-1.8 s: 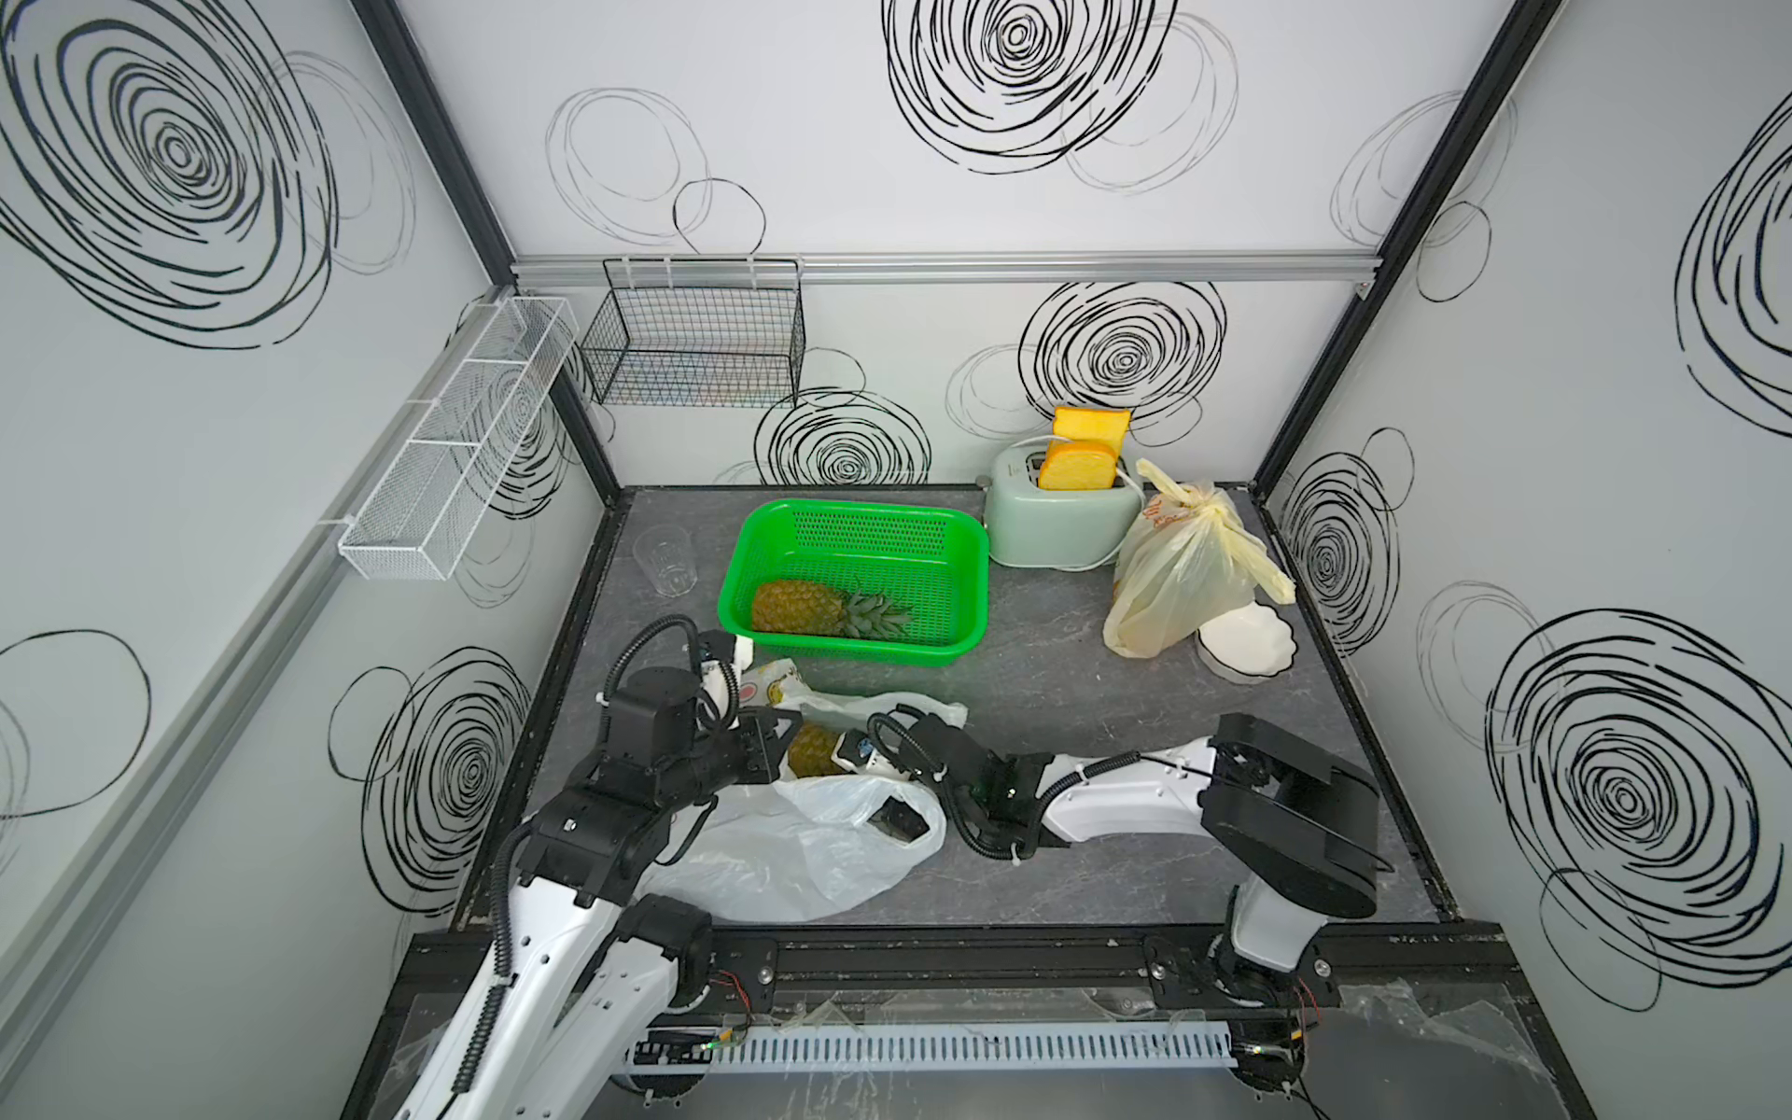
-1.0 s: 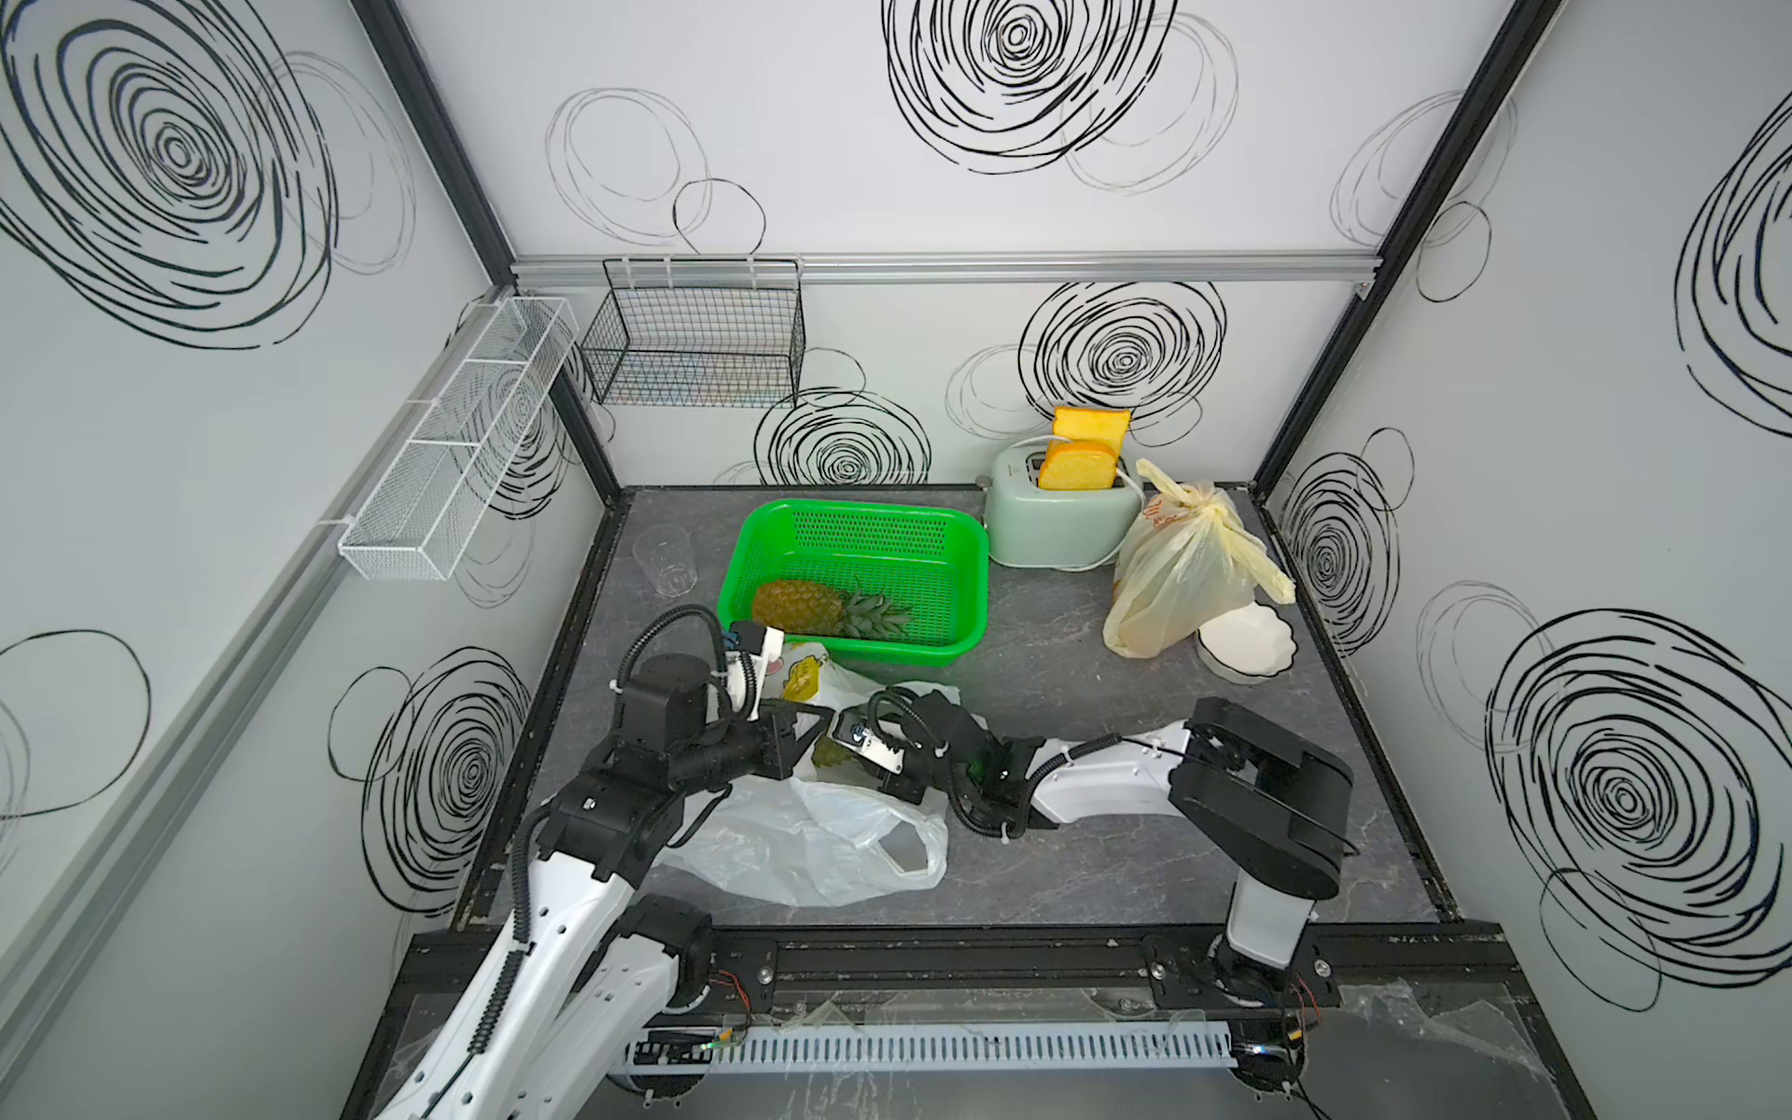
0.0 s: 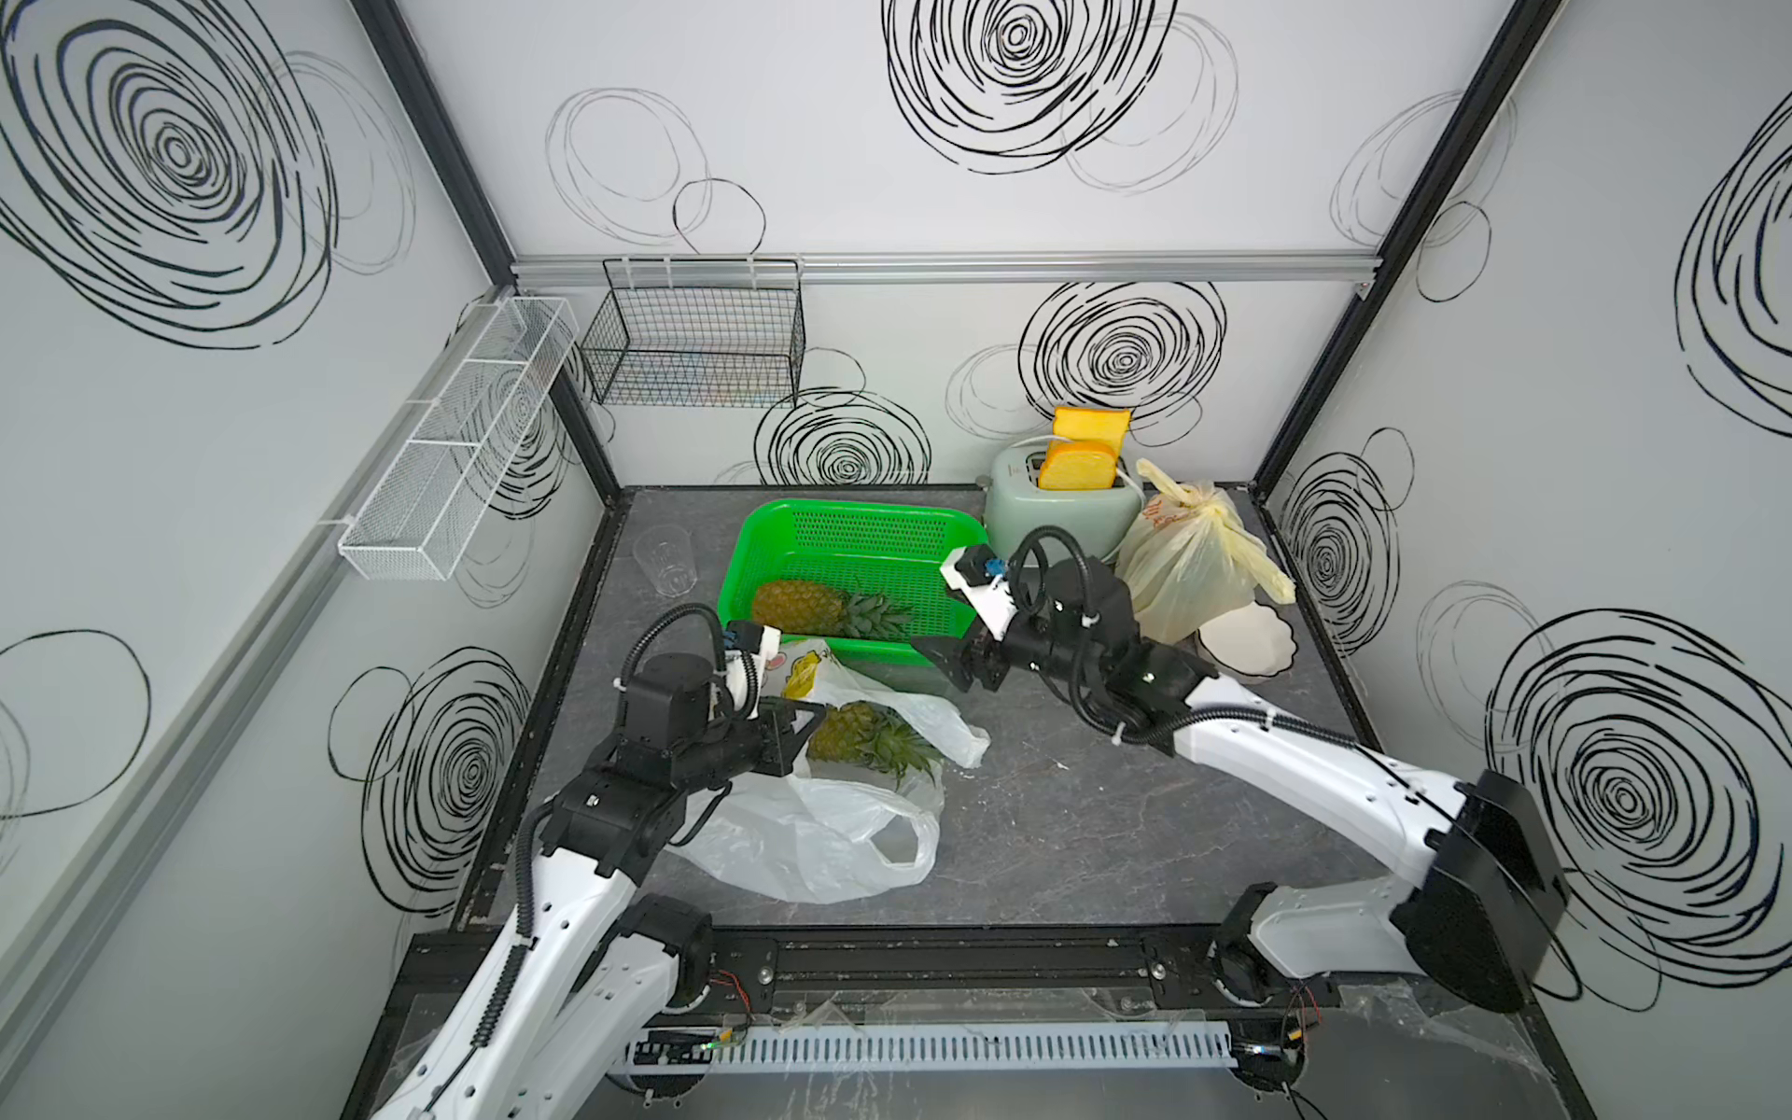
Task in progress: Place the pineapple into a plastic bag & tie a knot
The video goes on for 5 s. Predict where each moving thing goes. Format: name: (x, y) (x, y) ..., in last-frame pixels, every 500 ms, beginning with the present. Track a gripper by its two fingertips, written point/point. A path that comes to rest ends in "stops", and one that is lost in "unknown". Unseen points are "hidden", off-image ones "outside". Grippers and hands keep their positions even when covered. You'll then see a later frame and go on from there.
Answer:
pineapple: (832, 610) (832, 610) (832, 610) (829, 608) (831, 596) (875, 557) (911, 627) (925, 742) (876, 759) (840, 765) (825, 768)
right gripper: (910, 641)/(944, 596) (878, 634)/(903, 595) (846, 627)/(862, 594) (841, 625)/(853, 603) (845, 611)/(851, 596) (900, 581)/(906, 564) (945, 661)/(954, 641) (964, 776)/(972, 753) (910, 790)/(918, 767) (875, 801)/(884, 778) (864, 800)/(875, 777)

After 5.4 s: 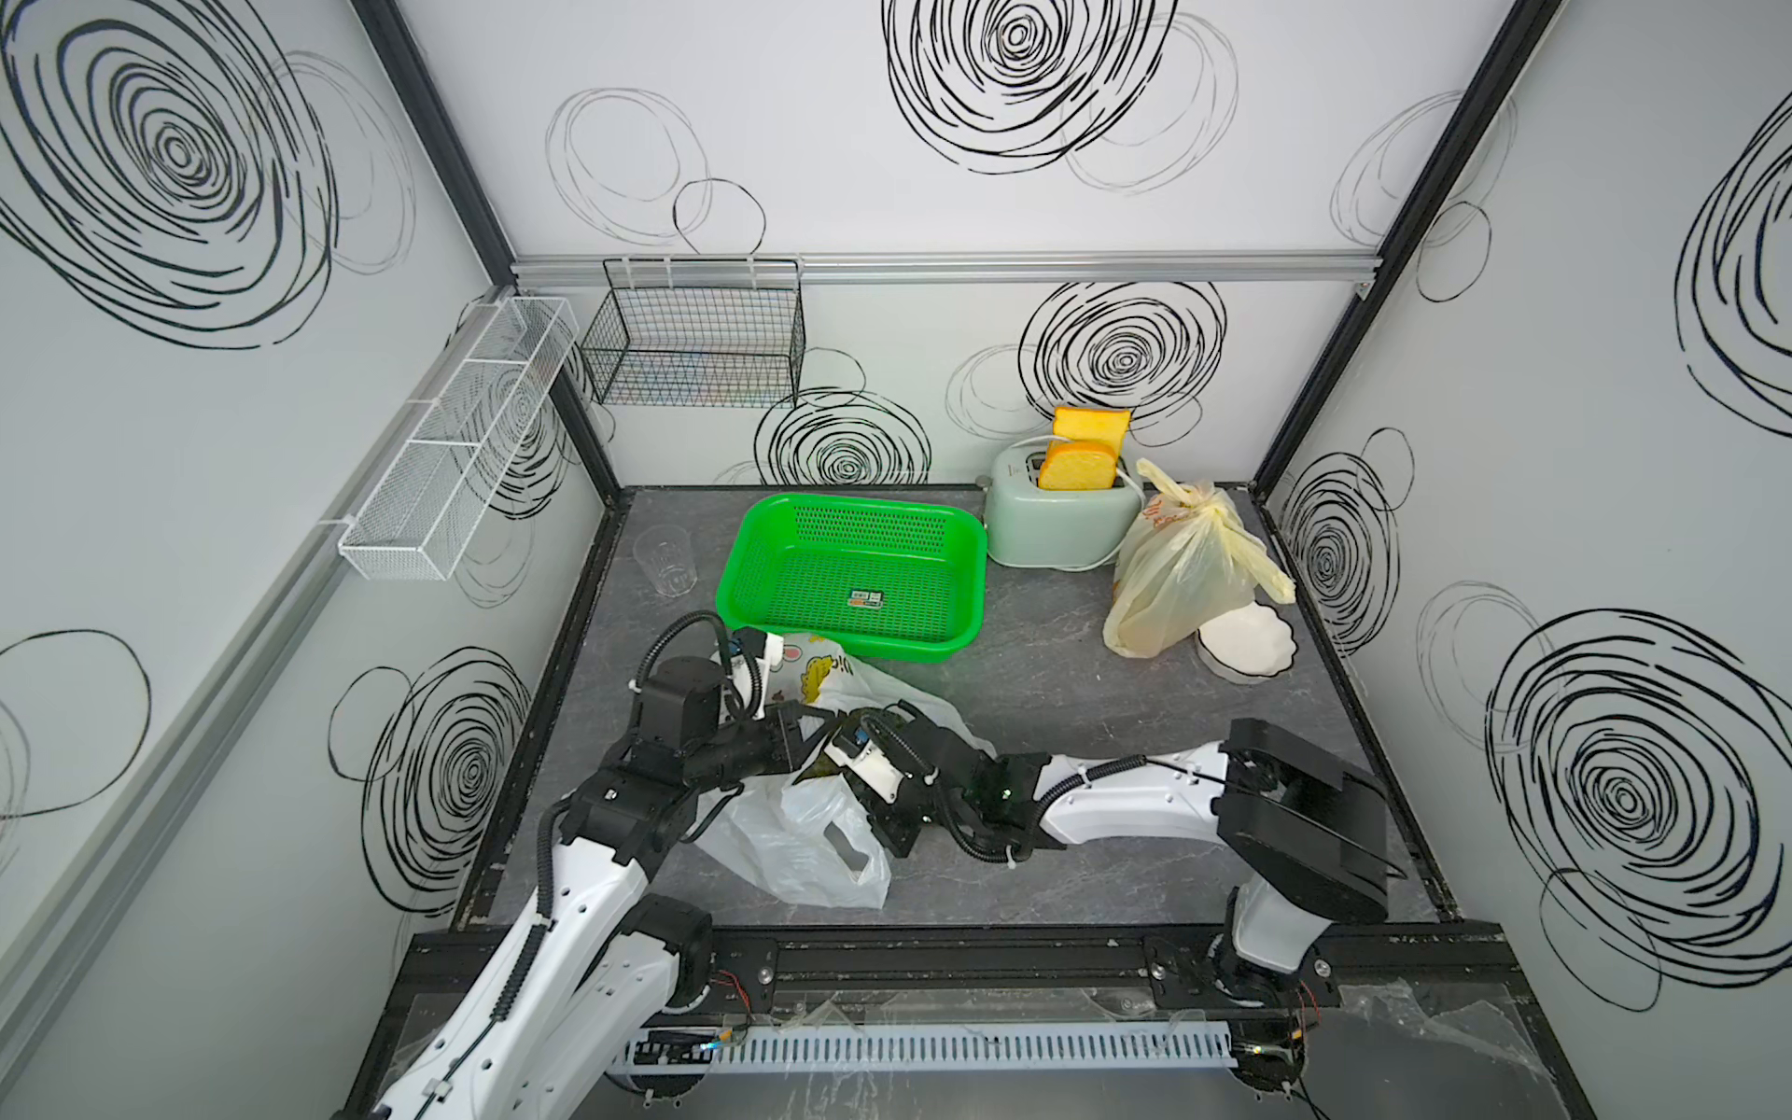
white plastic bag: (792, 784) (790, 787) (801, 784) (801, 784) (804, 783) (802, 774) (796, 769) (795, 770) (838, 741) (877, 723) (913, 710)
pineapple: (809, 773) (812, 790) (815, 798) (819, 800) (820, 801) hidden hidden hidden (832, 745) (861, 733) (898, 718)
pineapple: (848, 734) (848, 734) (852, 734) (855, 734) (858, 735) (860, 736) (860, 736) (860, 736) (855, 718) (884, 706) (921, 696)
left gripper: (843, 717)/(840, 711) (832, 711)/(829, 706) (830, 708)/(827, 703) (835, 680)/(832, 674) (874, 754)/(860, 723) (909, 893)/(901, 845) (898, 934)/(908, 906) (875, 923)/(882, 912) (853, 834)/(852, 825) (860, 755)/(856, 746) (874, 684)/(869, 674)
right gripper: (848, 795)/(860, 773) (860, 812)/(885, 756) (937, 773)/(965, 728) (945, 759)/(962, 730) (952, 753)/(960, 738) (953, 752)/(959, 743) (952, 750)/(958, 742) (952, 750)/(958, 742) (981, 668)/(987, 659) (1009, 638)/(1015, 630) (1035, 627)/(1041, 619)

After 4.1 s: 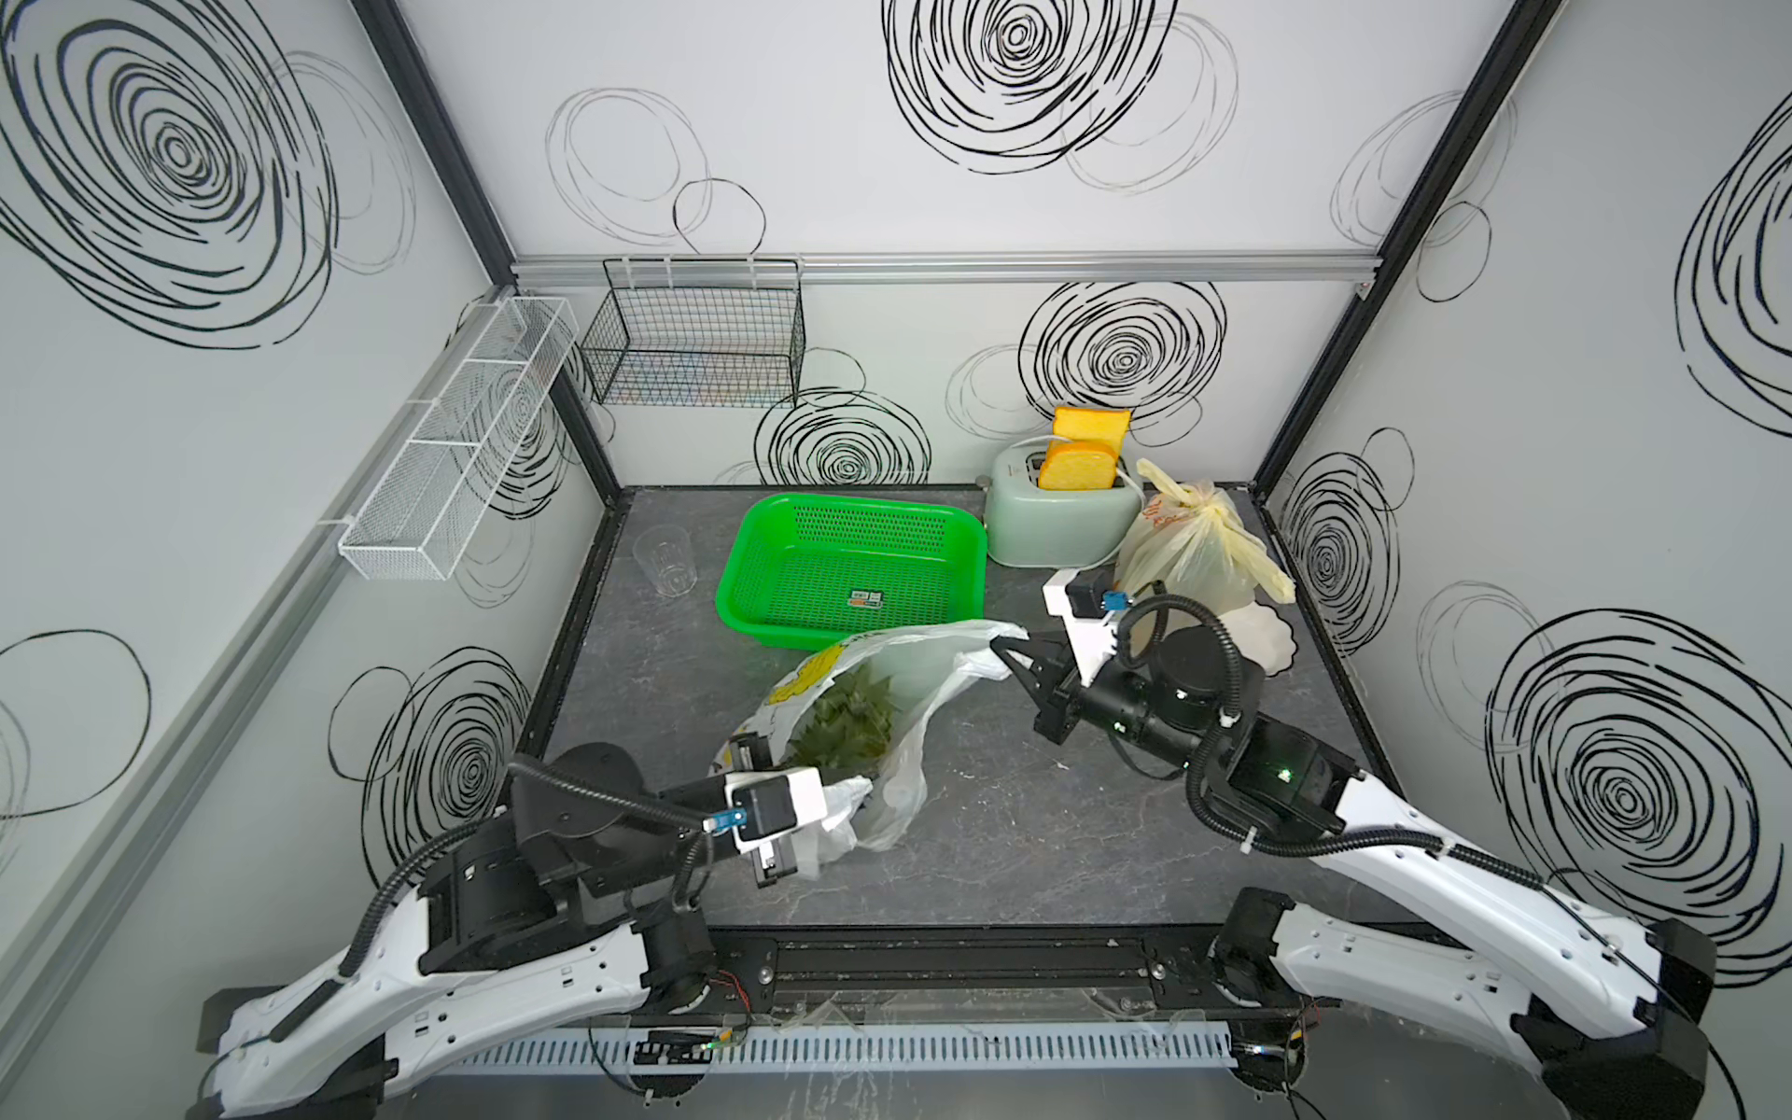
white plastic bag: (848, 734) (884, 721) (920, 708) (946, 696) stops
pineapple: (832, 745) (869, 730) (906, 715) (930, 702) (914, 697) (909, 689) (907, 686) (907, 686) (907, 686) (907, 686) hidden
pineapple: (854, 714) (891, 704) (928, 694) (953, 684) (940, 676) stops
left gripper: (848, 812)/(846, 804) (862, 741)/(859, 732) (876, 670)/(872, 660) (881, 626)/(865, 598) (853, 672)/(798, 596) (830, 692)/(756, 624) (829, 693)/(759, 622) (839, 685)/(781, 608) (844, 670)/(800, 592) (848, 647)/(820, 588) (852, 620)/(841, 600)
right gripper: (988, 647)/(994, 638) (1014, 636)/(1020, 627) (1040, 625)/(1046, 616) (1054, 612)/(1059, 603) (1038, 602)/(1044, 594) (1059, 610)/(1064, 602) (1067, 618)/(1072, 610) (1065, 627)/(1071, 618) (1057, 632)/(1062, 624) (1056, 645)/(1074, 623) (1070, 667)/(1121, 611)

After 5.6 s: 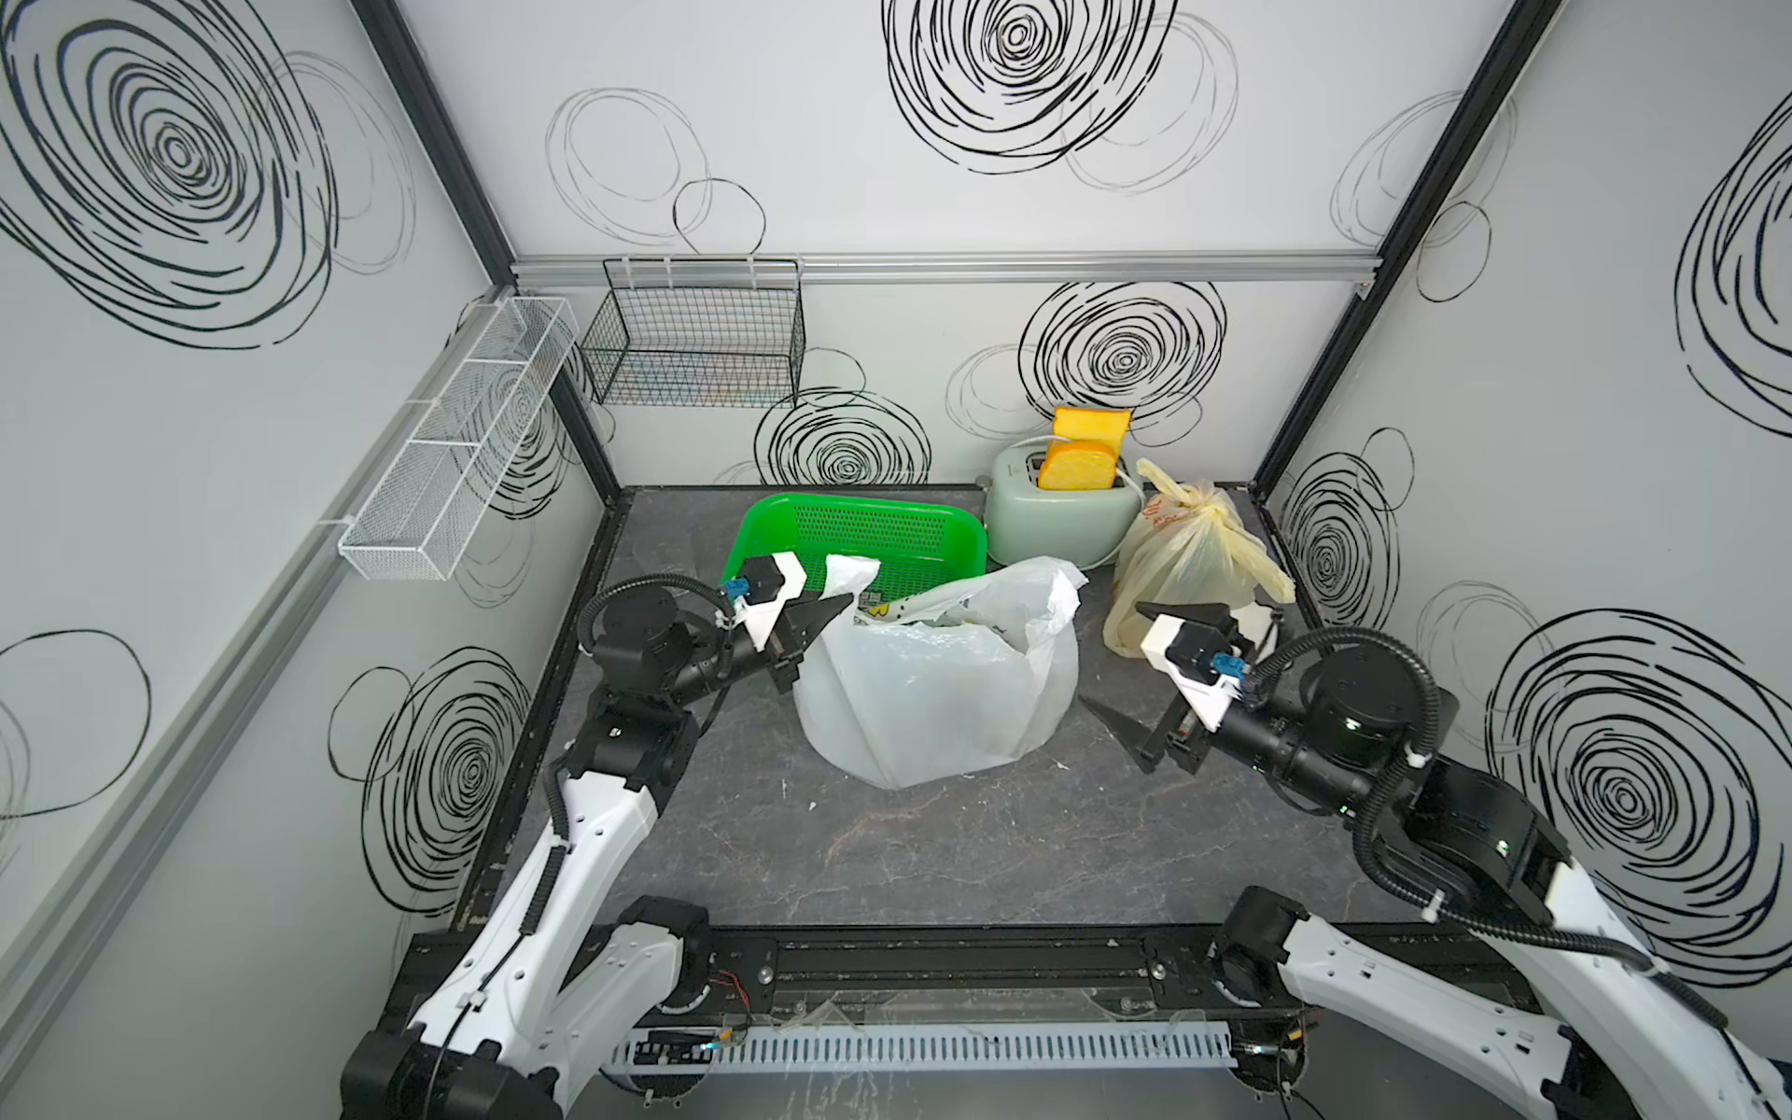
white plastic bag: (935, 680) (935, 680) (930, 683) (927, 687) (926, 691) (923, 701) (921, 706) (921, 708) stops
left gripper: (857, 596)/(851, 591) (857, 599)/(851, 594) (860, 602)/(854, 596) (863, 602)/(857, 596) (878, 606)/(872, 600) (929, 628)/(925, 615) (937, 658)/(930, 623) (944, 669)/(929, 628) (946, 666)/(929, 633) (944, 659)/(935, 642) (944, 665)/(931, 649)
right gripper: (1078, 697)/(1134, 605) (1084, 641)/(1123, 549) (1028, 655)/(1039, 557) (998, 662)/(987, 578) (985, 634)/(986, 619) (945, 640)/(948, 632) (929, 636)/(932, 627) (925, 635)/(928, 627) (916, 637)/(919, 629) (931, 645)/(935, 630) (1004, 643)/(1011, 603)

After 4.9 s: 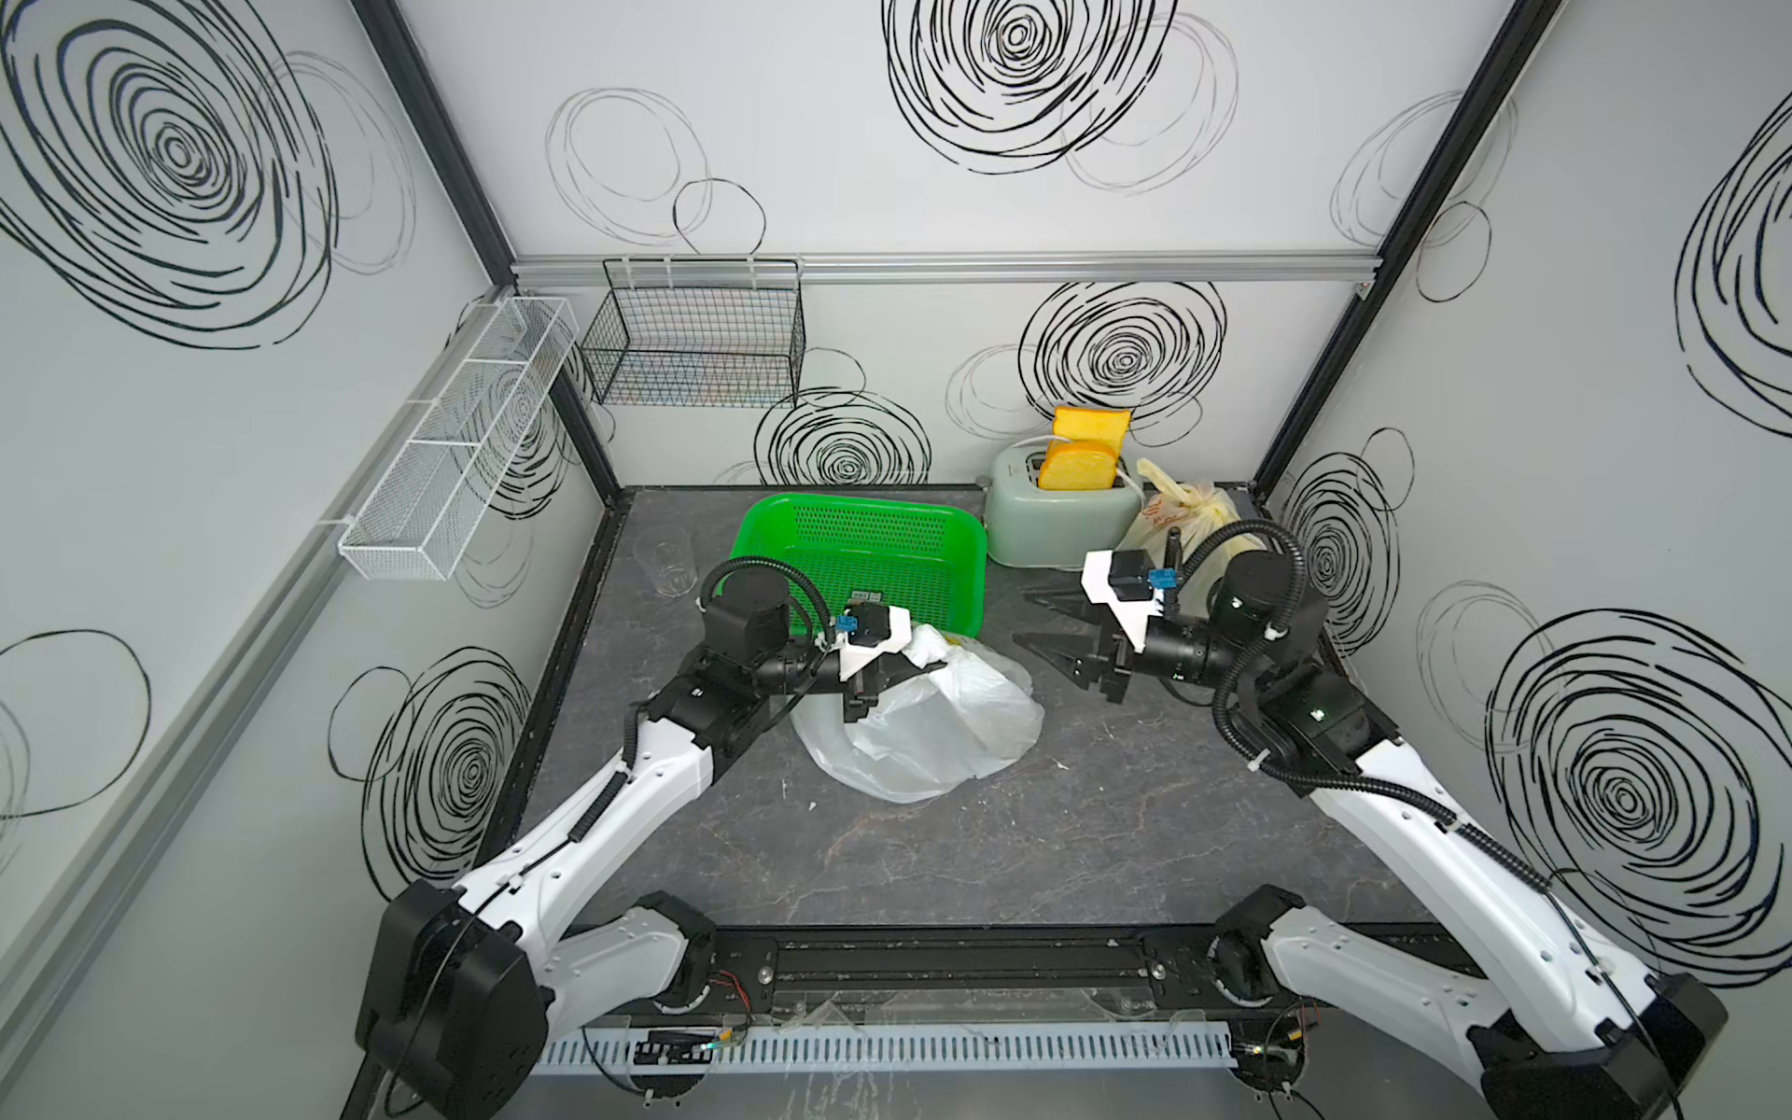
left gripper: (946, 664)/(932, 647) (932, 672)/(927, 658) (932, 672)/(927, 658) (952, 708)/(924, 638) (960, 703)/(941, 610) (953, 662)/(947, 655) (934, 675)/(929, 670) (921, 641)/(918, 633) stops
right gripper: (1014, 638)/(1022, 596) (966, 664)/(969, 627) (955, 666)/(958, 641) (952, 655)/(955, 647) (955, 638)/(958, 630) (959, 623)/(962, 614) (986, 580)/(989, 571) (1000, 624)/(1002, 616) (974, 692)/(977, 683) (949, 717)/(952, 708) (973, 666)/(977, 658)

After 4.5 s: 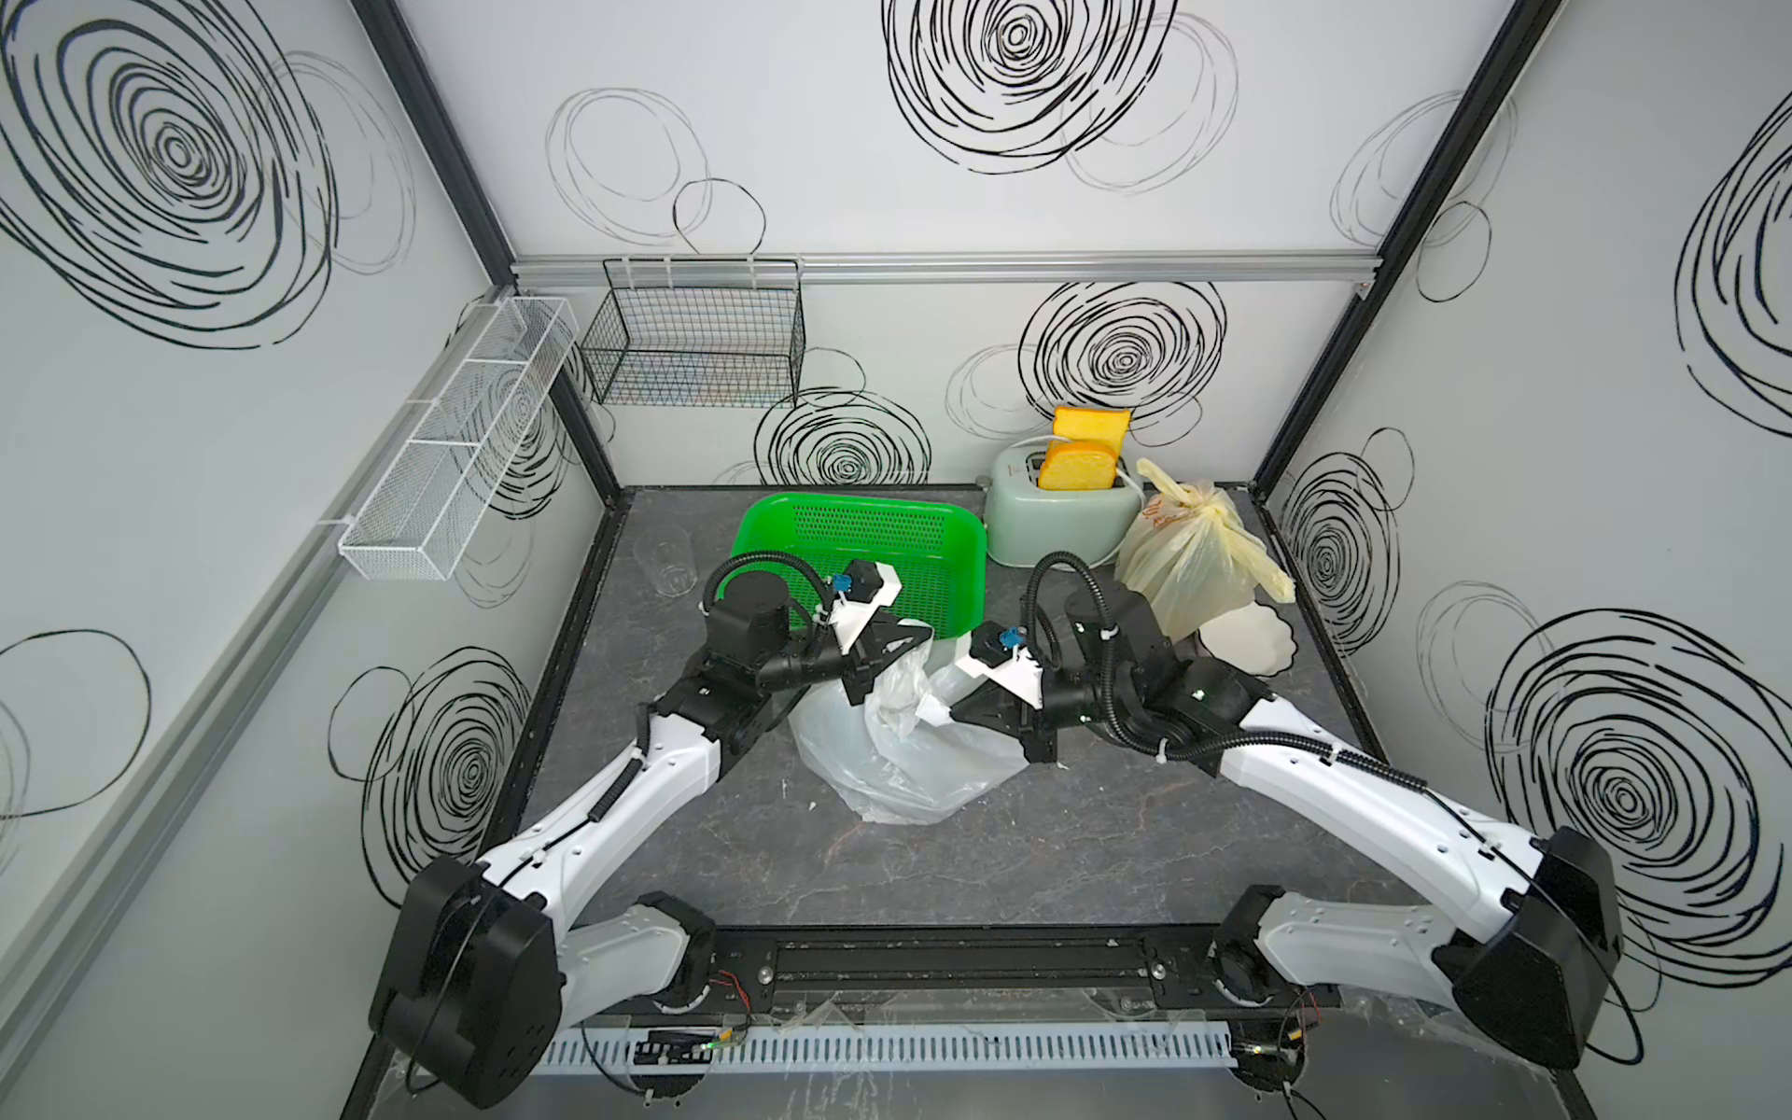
white plastic bag: (907, 728) (921, 724) (935, 721) (949, 717) (941, 722) stops
left gripper: (932, 633)/(930, 627) (934, 636)/(931, 630) (936, 638)/(931, 633) (938, 641)/(932, 636) (927, 613)/(924, 605) (900, 624)/(876, 600) (882, 637)/(843, 605) (894, 658)/(867, 643) (900, 680)/(881, 664) (908, 676)/(903, 666) (910, 672)/(907, 666)
right gripper: (949, 717)/(952, 708) (973, 666)/(977, 658) (998, 616)/(1002, 608) (1022, 566)/(1028, 557) (986, 664)/(988, 655) (955, 685)/(957, 677) (930, 703)/(932, 695) (930, 706)/(933, 698) (933, 712)/(941, 695) (935, 728)/(969, 669) (947, 700)/(976, 658)

